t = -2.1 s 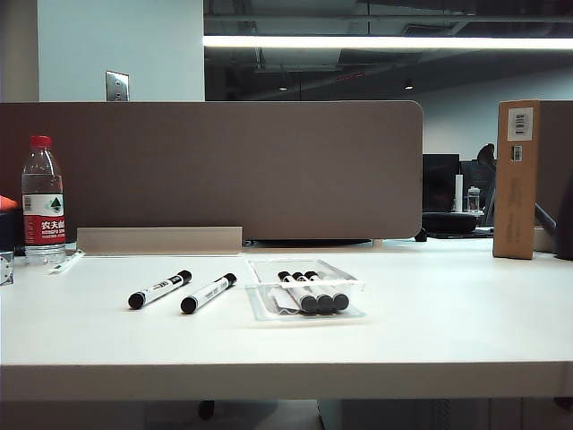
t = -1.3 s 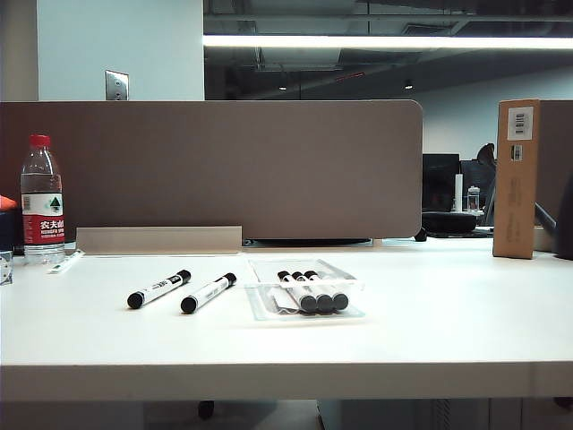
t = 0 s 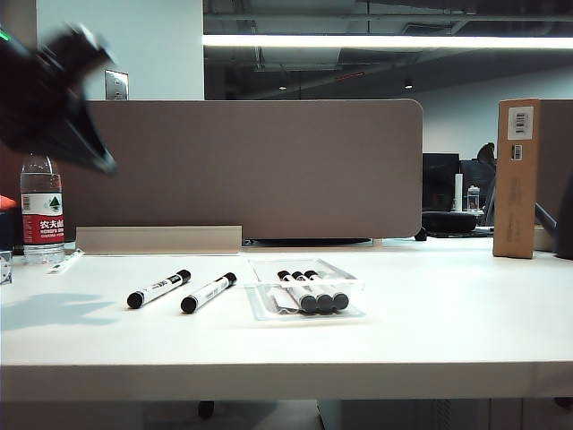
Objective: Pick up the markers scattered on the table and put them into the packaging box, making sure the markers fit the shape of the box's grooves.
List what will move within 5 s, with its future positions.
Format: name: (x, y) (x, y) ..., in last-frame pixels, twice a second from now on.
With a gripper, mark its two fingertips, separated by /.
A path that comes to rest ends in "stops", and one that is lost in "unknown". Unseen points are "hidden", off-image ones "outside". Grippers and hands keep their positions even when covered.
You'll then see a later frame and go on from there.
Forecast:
white marker with black caps: (159, 289) (159, 289) (159, 289) (152, 289) (143, 288) (145, 288) (143, 288) (134, 287) (158, 281) (211, 254) (257, 232)
robot's left gripper: (111, 174)/(113, 173) (138, 257)/(146, 256) (152, 261)/(163, 258) (169, 295)/(182, 292) (157, 293)/(181, 291) (166, 256)/(191, 252) (129, 271)/(186, 268) (126, 292)/(168, 293) (146, 293)/(152, 293) (211, 254)/(216, 250) (261, 243)/(267, 238)
robot's right gripper: outside (539, 13)/(539, 13) (348, 110)/(348, 110) (272, 132)/(272, 132) (276, 134)/(276, 134) (279, 134)/(279, 134) (277, 130)/(277, 130) (277, 129)/(277, 130) (274, 127)/(274, 127) (325, 130)/(325, 130) (352, 146)/(352, 146)

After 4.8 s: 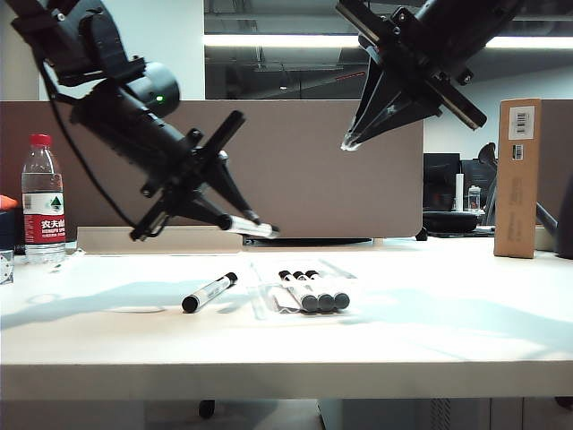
white marker with black caps: (249, 228) (273, 241) (258, 255) (275, 283) (284, 291) stops
white marker with black caps: (209, 293) (209, 293) (209, 293) (209, 293) (209, 293) (209, 293) (209, 293) (203, 293) (226, 255) (265, 240) (272, 244)
robot's left gripper: (253, 234)/(258, 228) (277, 247)/(283, 242) (261, 266)/(272, 258) (273, 252)/(297, 231) (194, 270)/(221, 253) (184, 280)/(214, 274) (187, 293)/(216, 287) (190, 299)/(201, 299) (213, 271)/(220, 269) (275, 236)/(281, 232) (273, 250)/(280, 245)

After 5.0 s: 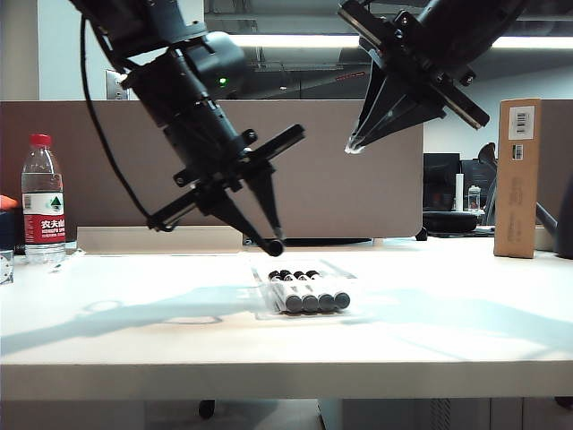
white marker with black caps: (272, 245) (267, 256) (269, 287) (269, 294) stops
robot's left gripper: (273, 250)/(280, 245) (270, 261)/(279, 256) (255, 268)/(285, 251) (227, 264)/(255, 249) (202, 173)/(205, 172) (179, 7)/(182, 5) outside outside outside outside outside
robot's right gripper: (351, 147)/(351, 147) (348, 144)/(348, 144) (348, 144)/(348, 144) (350, 147)/(350, 147) (372, 149)/(372, 149) (470, 44)/(470, 44) (479, 57)/(479, 57) stops

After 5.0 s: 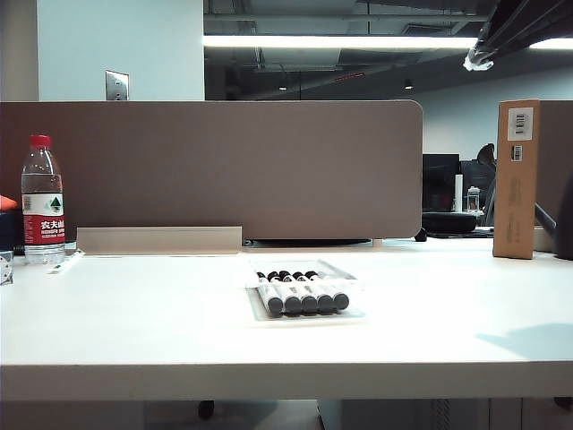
robot's right gripper: (479, 58)/(479, 58) (479, 58)/(479, 58) (479, 58)/(479, 58) (479, 58)/(479, 58) (479, 58)/(479, 58) (504, 8)/(504, 8) outside outside outside outside outside

